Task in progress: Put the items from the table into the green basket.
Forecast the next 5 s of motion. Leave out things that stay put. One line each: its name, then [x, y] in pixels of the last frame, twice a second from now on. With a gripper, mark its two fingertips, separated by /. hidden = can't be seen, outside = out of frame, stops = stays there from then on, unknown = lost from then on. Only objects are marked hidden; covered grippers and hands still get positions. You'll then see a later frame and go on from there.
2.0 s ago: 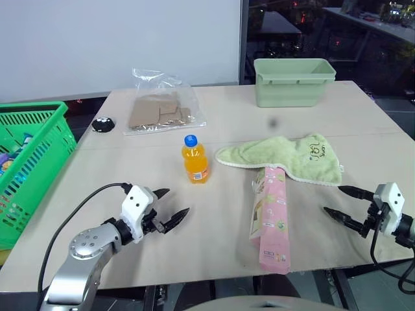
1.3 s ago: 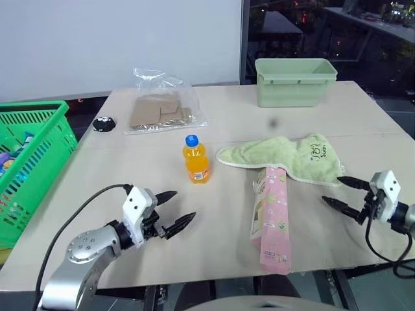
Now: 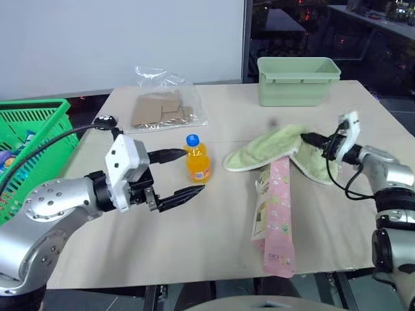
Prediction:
light green towel: [289, 152] [396, 110] [391, 166] [397, 168] [402, 171] [394, 169] stops
pink toy box: [273, 210] [273, 210] [269, 207] [272, 209] [273, 211] [274, 204] [267, 183] [259, 129] [250, 107] [240, 85] [211, 56]
left gripper: [188, 152]/[206, 185] [204, 141]/[221, 176] [206, 141]/[222, 176] [193, 152]/[209, 185] [189, 156]/[206, 188] [189, 155]/[206, 187] [192, 153]/[209, 183] [204, 143]/[223, 165] [213, 135]/[230, 149] [223, 126]/[238, 133] [205, 94]/[220, 99]
right gripper: [303, 133]/[300, 135] outside outside [290, 144]/[273, 161] [279, 168]/[268, 174] [272, 180]/[267, 184] [271, 166]/[267, 170] [272, 123]/[268, 129] [287, 128]/[283, 135] [303, 133]/[299, 141] [321, 134]/[318, 144]

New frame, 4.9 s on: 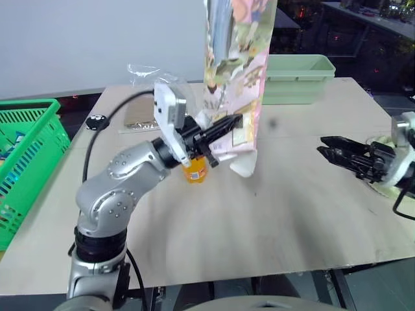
light green towel: [395, 168] [397, 169] [409, 179] [414, 191] [412, 189] [411, 186] [409, 184] [406, 180] [403, 176] stops
pink toy box: [236, 66] [112, 16] [29, 52] [10, 94] [26, 117] [63, 163] [75, 184] [71, 186] [68, 188] [68, 189] [68, 182]
orange drink bottle: [193, 160] [193, 160] [207, 157] [215, 155] [212, 155] [210, 156] [208, 156] [205, 157] [202, 157] stops
left gripper: [230, 113]/[243, 115] [106, 21]/[125, 33] [6, 68]/[19, 79] outside [10, 117]/[19, 130] [17, 131]/[23, 147] [24, 141]/[31, 158] [43, 154]/[54, 169] [63, 167]/[78, 180] [65, 178]/[80, 194] [63, 180]/[75, 193]
right gripper: [320, 139]/[316, 148] [326, 114]/[325, 127] [297, 98]/[296, 113] [268, 104]/[268, 124] [271, 100]/[267, 120] [277, 98]/[272, 117] [280, 98]/[275, 117] [283, 101]/[278, 119] [285, 104]/[280, 121] [286, 105]/[281, 123] [289, 107]/[284, 126]

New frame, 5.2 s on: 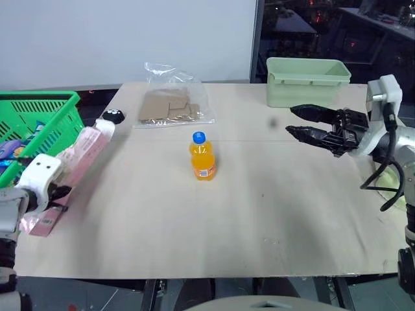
light green towel: [403, 178] [406, 181] [409, 185] [409, 190] [407, 186] [405, 183] [404, 182] [399, 177] [396, 175] [396, 175] [401, 180]
pink toy box: [67, 178] hidden hidden [5, 90] [16, 121] [24, 153] [26, 158] [22, 170] [19, 172] [19, 172] [24, 168]
orange drink bottle: [202, 157] [206, 157] [209, 156] [212, 156] [209, 156] [207, 157] [206, 157] [200, 158] [198, 158] [165, 119] [113, 63]
left gripper: [62, 178]/[72, 189] outside outside outside outside [10, 114]/[27, 124] [75, 80]/[104, 89] [180, 146]/[195, 164] [195, 150]/[211, 166] [168, 114]/[184, 125] [117, 60]/[136, 70]
right gripper: [290, 109]/[285, 128] [286, 101]/[284, 122] [283, 93]/[282, 115] [282, 91]/[279, 113] [283, 91]/[278, 113] [284, 93]/[279, 115] [289, 100]/[284, 121] [304, 133]/[299, 151] [304, 141]/[299, 160] [298, 134]/[293, 154] [286, 117]/[282, 138]

